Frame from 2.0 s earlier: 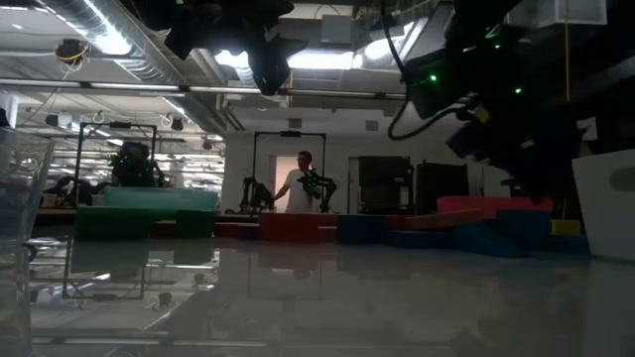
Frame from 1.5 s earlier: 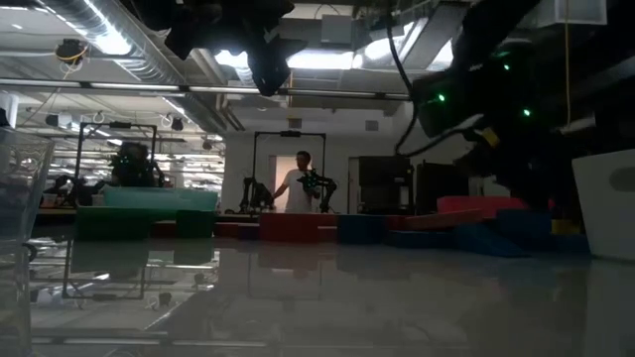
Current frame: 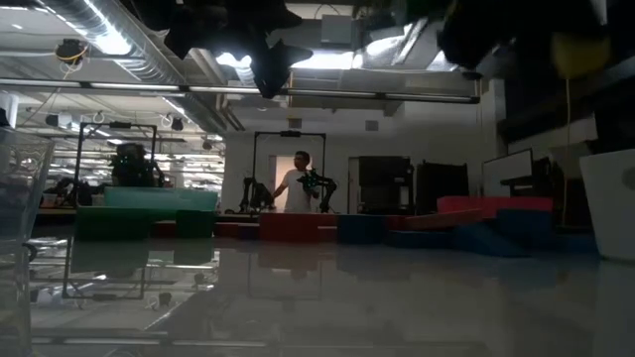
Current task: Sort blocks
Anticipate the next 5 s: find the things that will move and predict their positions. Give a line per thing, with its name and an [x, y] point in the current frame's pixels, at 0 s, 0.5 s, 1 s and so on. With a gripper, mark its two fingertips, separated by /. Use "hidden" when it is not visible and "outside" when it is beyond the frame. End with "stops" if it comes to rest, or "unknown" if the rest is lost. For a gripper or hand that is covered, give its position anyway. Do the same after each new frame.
red block: [165, 229] [165, 229] [165, 229] [165, 229] [165, 229] [164, 228] [132, 134] [101, 40] hidden hidden hidden
robot's left gripper: [309, 54]/[299, 25] [308, 58]/[299, 31] [210, 161]/[214, 141] [158, 196]/[181, 190] [158, 225]/[184, 221] [157, 233]/[167, 232] [178, 184]/[187, 178] outside outside outside outside
robot's right gripper: [629, 11]/[627, 38] outside outside outside outside outside outside outside outside [484, 76]/[507, 95] [441, 192]/[456, 179]

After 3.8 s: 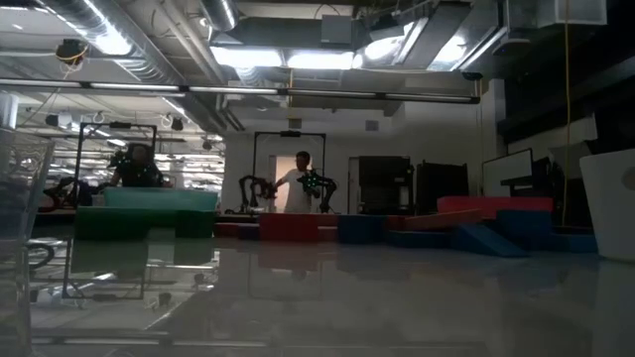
long red block: [443, 219] [443, 219] [443, 219] [443, 219] [440, 221] [437, 222] [297, 122] [140, 46] [59, 70] [53, 103] [46, 104]
long blue block: [490, 240] [490, 240] [490, 240] [490, 240] [499, 240] [508, 241] [515, 242] stops
robot's right gripper: outside [554, 2]/[587, 44] [449, 168]/[463, 160] [445, 199]/[455, 188] [455, 226]/[461, 215] [466, 230]/[469, 224] [359, 141]/[371, 146] outside [26, 56]/[51, 82] [33, 66]/[58, 90] [32, 68]/[57, 91]

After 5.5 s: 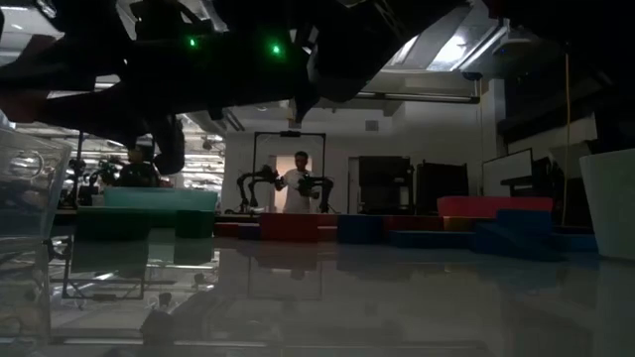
long red block: [21, 103] [21, 102] [21, 102] [17, 100] [13, 99] [10, 98] [6, 98] hidden hidden hidden hidden
robot's left gripper: outside [66, 1]/outside [79, 20]/outside [68, 31]/outside [67, 78]/outside [47, 90]/[17, 89] [15, 81]/outside outside outside outside outside
robot's right gripper: outside/[14, 85] outside/[14, 85] outside/[14, 85] outside/[9, 82] outside/[3, 78] outside/[2, 79] outside/[1, 79] outside [43, 36]/[70, 77] [116, 121]/[128, 128] [137, 159]/[146, 160]

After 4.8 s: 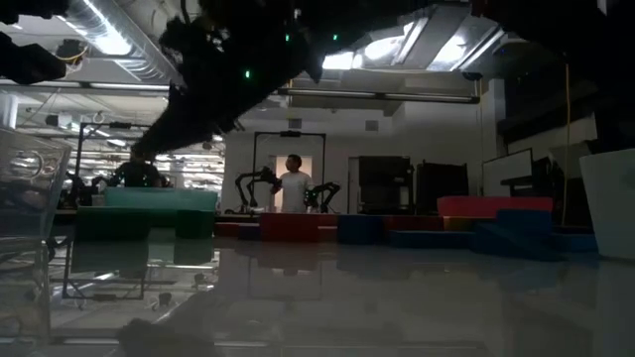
long green block: [112, 223] [111, 224] [109, 224] [109, 223] [122, 191] [156, 130] [192, 135] [189, 156] [189, 153] hidden hidden
robot's left gripper: outside outside outside outside outside outside outside [54, 70]/[49, 38] [60, 71]/[57, 39] [60, 71]/[57, 39] [130, 91]/[136, 72]
robot's right gripper: [133, 140]/[143, 142] [127, 170]/[136, 171] [118, 200]/[127, 198] [115, 215]/[126, 212] [106, 152]/[115, 155] [168, 125]/[175, 128] [195, 131]/[203, 132] [190, 145]/[200, 147] [191, 146]/[200, 148] [193, 145]/[210, 148] [234, 59]/[247, 67]

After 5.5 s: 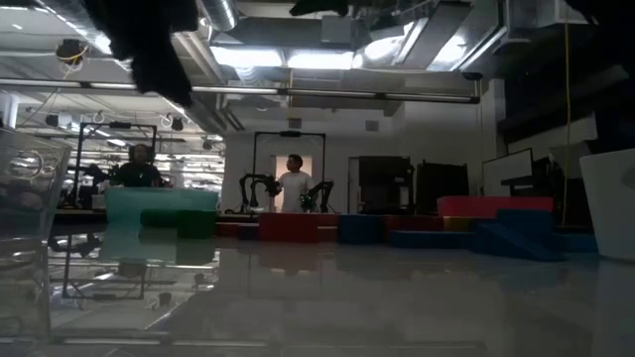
small green block: [196, 224] [196, 224] [196, 224] [198, 224] [198, 169] [205, 129] [186, 157] hidden hidden hidden hidden
robot's left gripper: [192, 104]/[189, 92] [195, 177]/[187, 176] [200, 207]/[188, 210] [198, 230]/[187, 233] [195, 185]/[189, 181] [205, 117]/[210, 114] [181, 155]/[192, 156] [177, 171]/[190, 172] [181, 173]/[194, 172] [181, 173]/[194, 172] [189, 174]/[201, 170]
robot's right gripper: outside/[293, 4] outside outside outside [353, 55]/[370, 63] [304, 157]/[325, 161] [295, 196]/[317, 198] [295, 205]/[318, 208] [295, 218]/[311, 219] [293, 220]/[308, 221] [311, 196]/[316, 196]

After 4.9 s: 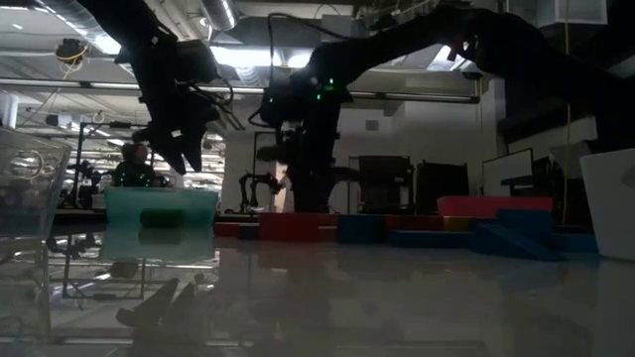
dark blue block: hidden [361, 125] [375, 28] hidden hidden hidden hidden hidden hidden hidden hidden
flat red block: [238, 230] [238, 230] [238, 230] [238, 230] [238, 230] [238, 230] [238, 230] [238, 230] [245, 202] [193, 107] hidden
robot's left gripper: [185, 174]/[198, 171] [209, 164]/[213, 154] [221, 145]/[217, 128] [209, 130]/[195, 109] [225, 121]/[213, 99] [243, 157]/[236, 148] [235, 209]/[229, 211] [236, 230]/[230, 236] [233, 232]/[231, 235] [198, 108]/[195, 104] outside
robot's right gripper: [302, 208]/[307, 209] [349, 127]/[354, 129] outside/[375, 3] outside outside outside outside outside outside outside outside

